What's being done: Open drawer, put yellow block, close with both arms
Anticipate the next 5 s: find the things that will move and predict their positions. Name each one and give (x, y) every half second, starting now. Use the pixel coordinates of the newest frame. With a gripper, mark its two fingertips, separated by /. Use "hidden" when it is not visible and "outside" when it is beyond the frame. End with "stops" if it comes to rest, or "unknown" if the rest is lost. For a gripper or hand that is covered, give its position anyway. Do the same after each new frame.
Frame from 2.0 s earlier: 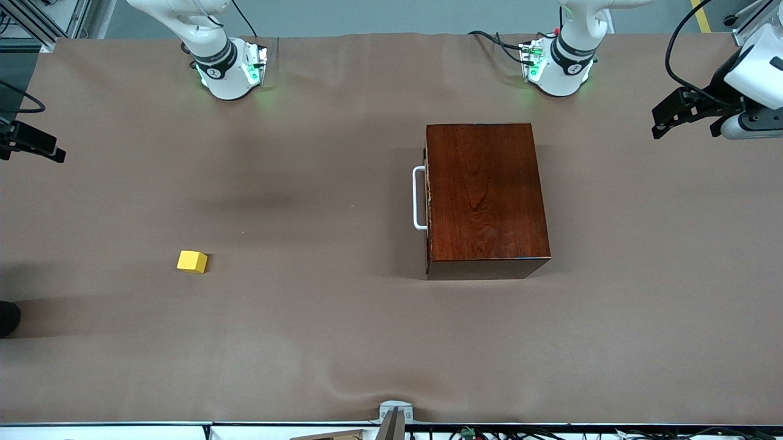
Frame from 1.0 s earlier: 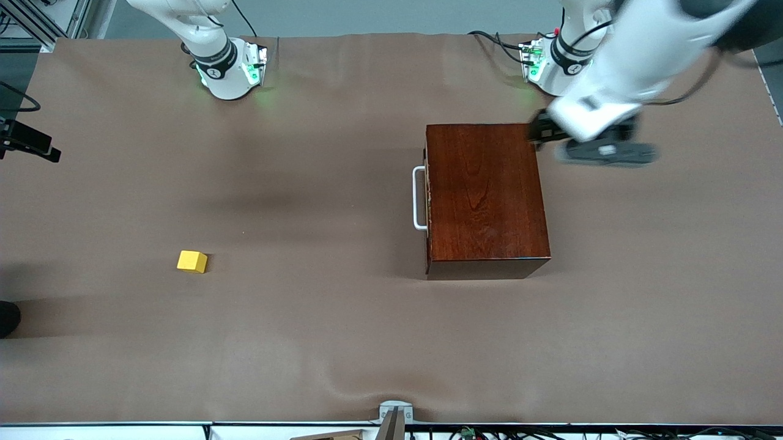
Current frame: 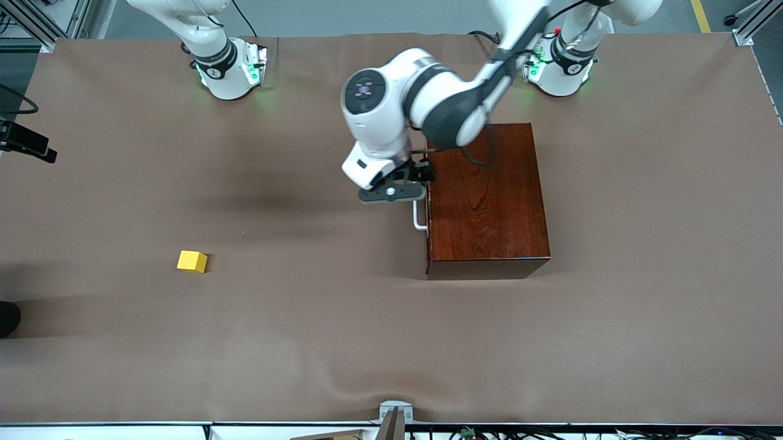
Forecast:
wooden drawer with white handle: (477, 200) (477, 200) (477, 200) (474, 200) (469, 200) (456, 200) (446, 201) (439, 202) stops
robot's left gripper: (384, 189)/(422, 185) (381, 196)/(415, 192) (385, 199)/(418, 195) (383, 202)/(415, 198) (373, 205)/(407, 200) (359, 205)/(393, 199) (350, 206)/(384, 200) (339, 207)/(373, 201) stops
robot's right gripper: outside/(53, 158) (1, 155)/(54, 159) (4, 158)/(57, 162) (7, 160)/(59, 164) (7, 160)/(59, 164) (6, 160)/(58, 164) (10, 163)/(60, 168) (5, 173)/(54, 176) (9, 180)/(59, 181) (3, 196)/(55, 195) (34, 217)/(82, 220)

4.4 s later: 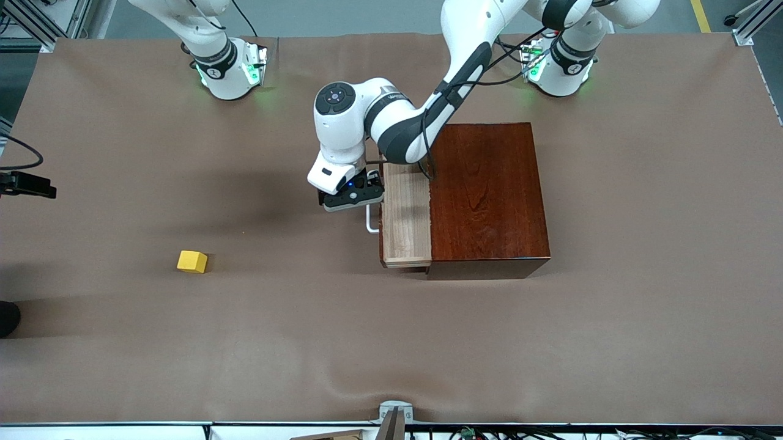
yellow block: (192, 262) (192, 262) (192, 262) (192, 262) (192, 262) (192, 262) (192, 261) (194, 259) (189, 253) (168, 236) (158, 210)
robot's left gripper: (334, 209)/(368, 201) (334, 210)/(368, 202) (334, 210)/(368, 202) (313, 209)/(350, 201) (423, 209)/(467, 193) (564, 212)/(616, 200) (653, 199)/(708, 193) (672, 185)/(727, 177) (693, 167)/(749, 162) (679, 144)/(734, 140) (678, 134)/(733, 131)
robot's right gripper: (1, 193)/(52, 193) (25, 214)/(73, 217) (77, 234)/(119, 236) (117, 253)/(155, 253) (145, 263)/(179, 263) (168, 268)/(197, 268) (177, 264)/(200, 265) (180, 261)/(198, 262) (180, 253)/(197, 254) (154, 239)/(174, 240) (142, 206)/(163, 208)

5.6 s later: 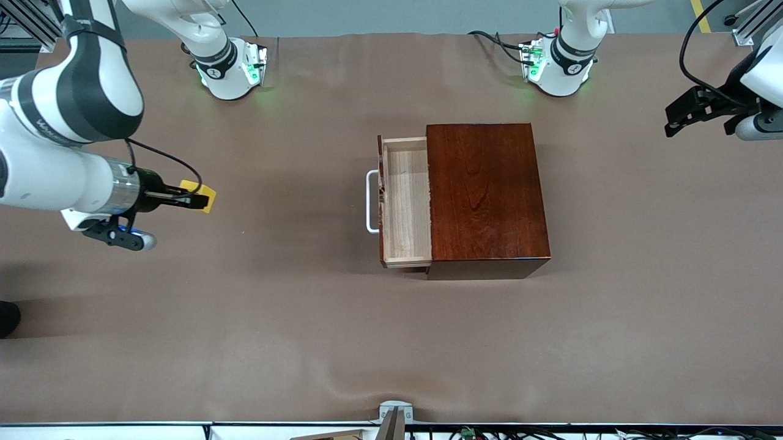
yellow block: (197, 196) (239, 185) (293, 170) (343, 166) (384, 169) (400, 174) (399, 182) (402, 185) stops
robot's left gripper: (669, 133)/(724, 130) (663, 132)/(717, 131) (661, 130)/(715, 129) (664, 116)/(719, 115) (654, 126)/(707, 127) (652, 136)/(704, 136) stops
robot's right gripper: (185, 195)/(207, 200) (225, 185)/(245, 195) (278, 164)/(295, 178) (340, 160)/(352, 178) (392, 158)/(401, 177) (393, 171)/(399, 190) (396, 178)/(402, 197) (401, 180)/(406, 198) (398, 174)/(406, 205) (380, 175)/(389, 211) (338, 199)/(344, 240)

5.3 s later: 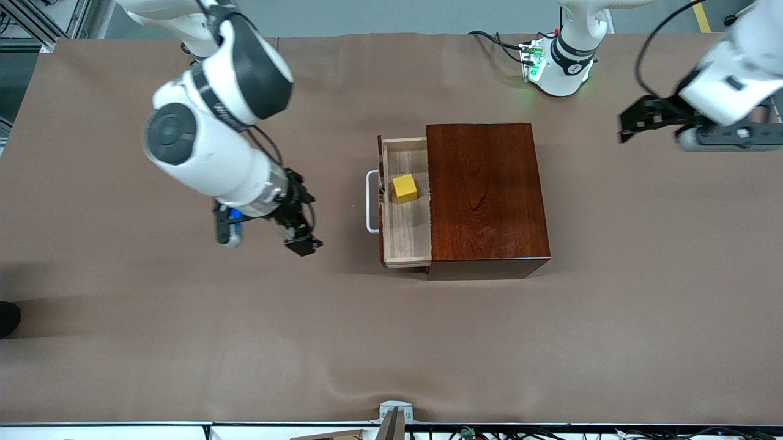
wooden drawer with white handle: (433, 202) (433, 202) (433, 202) (433, 202) (434, 202) (434, 202) (444, 201) (466, 201) (477, 200) stops
robot's left gripper: (620, 139)/(671, 139) (502, 155)/(548, 147) (392, 188)/(428, 170) (338, 212)/(364, 188) (330, 221)/(346, 195) (341, 228)/(355, 201) (354, 228)/(365, 199) (388, 233)/(396, 202) (402, 231)/(408, 199) (401, 231)/(409, 199) (429, 224)/(449, 189)
robot's right gripper: (311, 203)/(318, 244) (253, 210)/(267, 250) (192, 202)/(213, 237) (132, 186)/(161, 214) (65, 167)/(109, 180) (42, 161)/(93, 163) (36, 140)/(89, 140) (22, 140)/(77, 141) stops

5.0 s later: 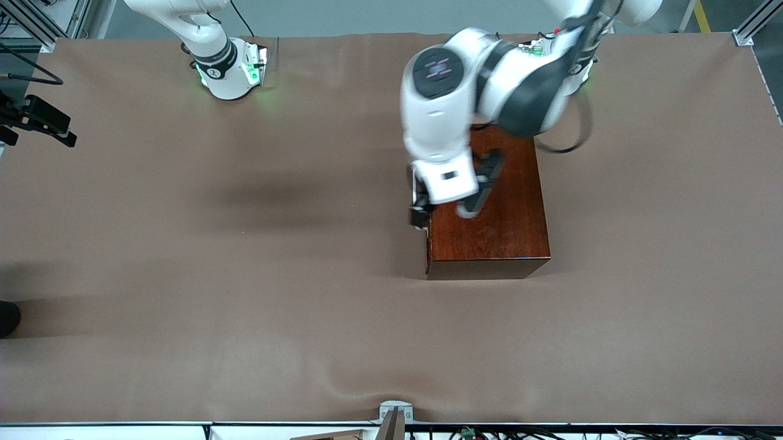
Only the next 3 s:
robot's left gripper: (424, 224)/(443, 189) (521, 217)/(554, 185) (584, 192)/(630, 171) (635, 170)/(686, 159) (648, 148)/(700, 143) (659, 138)/(710, 132) (661, 138)/(713, 132)

